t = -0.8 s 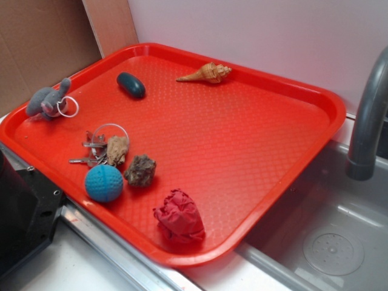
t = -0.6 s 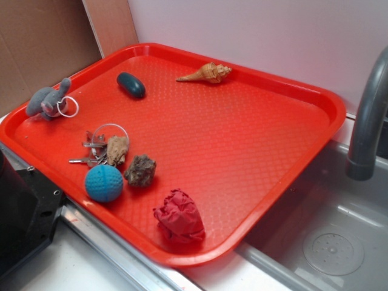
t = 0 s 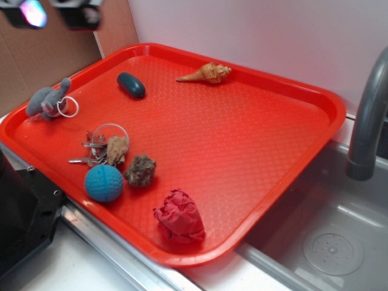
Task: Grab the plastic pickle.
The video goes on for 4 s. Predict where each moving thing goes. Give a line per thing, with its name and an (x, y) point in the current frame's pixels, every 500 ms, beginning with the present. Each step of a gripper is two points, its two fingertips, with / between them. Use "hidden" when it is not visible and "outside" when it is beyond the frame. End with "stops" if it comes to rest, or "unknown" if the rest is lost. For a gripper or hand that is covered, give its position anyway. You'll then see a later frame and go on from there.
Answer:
dark green plastic pickle: (131, 85) (131, 85) (129, 86) (128, 87) (124, 90) (122, 92) stops
robot's right gripper: (48, 31)/(92, 32) (104, 49)/(151, 41) (109, 52)/(154, 43) (129, 74)/(166, 65) (118, 78)/(156, 71) (89, 50)/(130, 32) (85, 81)/(123, 63) (105, 103)/(140, 86) (108, 106)/(134, 95)

